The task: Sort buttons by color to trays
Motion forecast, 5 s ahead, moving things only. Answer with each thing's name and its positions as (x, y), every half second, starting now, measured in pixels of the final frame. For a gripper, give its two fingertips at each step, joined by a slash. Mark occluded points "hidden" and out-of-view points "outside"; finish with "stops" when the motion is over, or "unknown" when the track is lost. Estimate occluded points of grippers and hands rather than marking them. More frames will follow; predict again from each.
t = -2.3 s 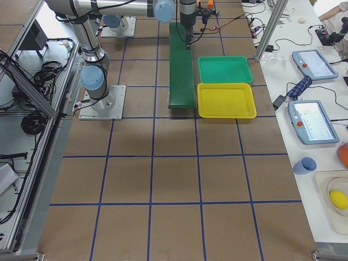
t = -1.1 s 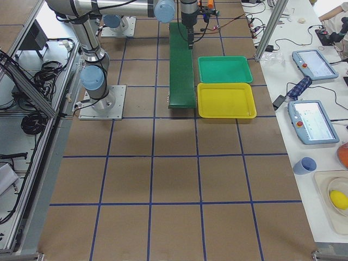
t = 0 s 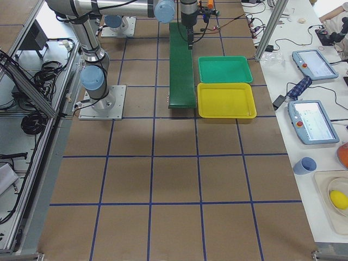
robot's left gripper: outside/(175, 1) outside/(178, 1) outside outside outside outside/(210, 3) outside/(210, 5) outside/(211, 6) stops
robot's right gripper: (189, 39)/(190, 49) (189, 39)/(190, 49) (189, 39)/(190, 49) (194, 39)/(195, 49) (197, 41)/(199, 51) (204, 39)/(206, 49) (201, 36)/(203, 46) (181, 20)/(182, 31) (167, 21)/(167, 32) (180, 33)/(180, 43) (199, 49)/(199, 59)

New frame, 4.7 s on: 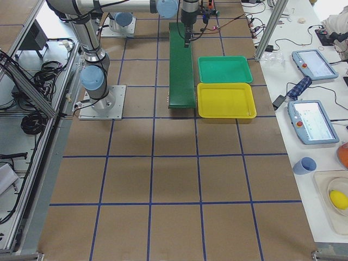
orange cylinder: (210, 4) hidden hidden hidden hidden hidden hidden (180, 23) (181, 25) (182, 26) (182, 28)
robot's left gripper: (210, 1)/(209, 7) (209, 2)/(208, 8) (209, 2)/(208, 7) outside/(209, 2) (196, 0)/(195, 5) (186, 15)/(186, 20) (182, 18)/(181, 24) (180, 19)/(179, 25) (182, 9)/(181, 16) outside outside
robot's right gripper: (189, 39)/(190, 50) (203, 52)/(203, 63) (211, 51)/(212, 62) (212, 45)/(213, 55) (211, 43)/(212, 53) (206, 36)/(207, 47) (198, 33)/(199, 44) (196, 36)/(197, 47) stops

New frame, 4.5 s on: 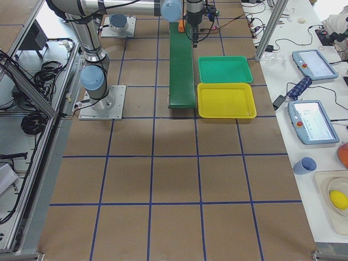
orange cylinder: (182, 26) (182, 28) (182, 29) (183, 31) (183, 32) (183, 34) (183, 35) (183, 37) (182, 38) (182, 40) (181, 42)
robot's left gripper: outside outside outside outside/(200, 1) outside/(199, 4) (197, 1)/(198, 6) (197, 2)/(197, 7) (197, 4)/(197, 8) outside/(197, 3) outside (188, 3)/(187, 7)
robot's right gripper: (194, 37)/(195, 47) (194, 37)/(195, 48) (194, 37)/(195, 48) (194, 37)/(195, 47) (192, 37)/(193, 48) (189, 36)/(191, 46) (187, 36)/(188, 46) (186, 37)/(187, 47) (184, 37)/(186, 47) (181, 37)/(183, 47) (174, 36)/(176, 46)

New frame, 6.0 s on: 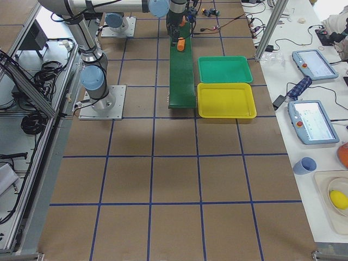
orange cylinder: (182, 21) hidden hidden hidden hidden hidden hidden (182, 32) hidden hidden hidden
robot's left gripper: (181, 19)/(179, 24) (181, 17)/(180, 22) (189, 4)/(188, 10) outside/(195, 2) (192, 5)/(188, 10) (188, 14)/(183, 18) (188, 17)/(183, 21) (189, 16)/(187, 18) (190, 10)/(189, 13) (184, 17)/(184, 20) (179, 20)/(181, 23)
robot's right gripper: (169, 36)/(173, 46) (169, 46)/(177, 55) (171, 53)/(183, 57) (172, 62)/(185, 65) (171, 69)/(187, 70) (170, 73)/(186, 75) (167, 76)/(182, 78) (168, 79)/(183, 79) (172, 78)/(187, 80) stops

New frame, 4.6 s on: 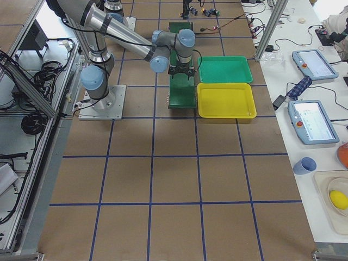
orange cylinder: hidden hidden hidden hidden (182, 70) (182, 71) (182, 73) (182, 75) (182, 76) (182, 78) (182, 80)
small black push button: (185, 15) (182, 19) (181, 22) (181, 24) (181, 25) (181, 27) (181, 28) (181, 29) (181, 31) (181, 32) (181, 34)
small black push button: (194, 11) (194, 11) (194, 11) (194, 11) (194, 11) (194, 11) (194, 11) (194, 11) (194, 11) (192, 7) (190, 4)
robot's left gripper: (183, 18)/(184, 20) (179, 21)/(181, 23) (179, 21)/(181, 25) (182, 13)/(185, 20) (191, 3)/(192, 9) (195, 2)/(192, 8) (198, 6)/(192, 11) (198, 9)/(192, 13) (197, 12)/(192, 15) (195, 9)/(193, 11) (192, 5)/(191, 7)

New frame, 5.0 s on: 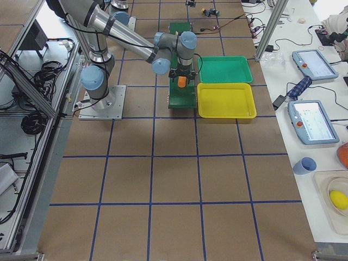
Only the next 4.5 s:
orange cylinder: (182, 80) (182, 82) (182, 84) (183, 86) (183, 88) (183, 90) (183, 92) (183, 94) (183, 96) (183, 98)
small black push button: (190, 4) (186, 11) (184, 17) (183, 24) (182, 27) (182, 29) (182, 31) (182, 32) (182, 33) hidden
robot's left gripper: (192, 5)/(191, 7) (186, 13)/(186, 15) (185, 18)/(185, 20) (182, 20)/(183, 23) (186, 9)/(187, 15) outside/(195, 2) outside/(201, 4) (208, 5)/(204, 11) (209, 8)/(204, 13) (208, 11)/(204, 15)

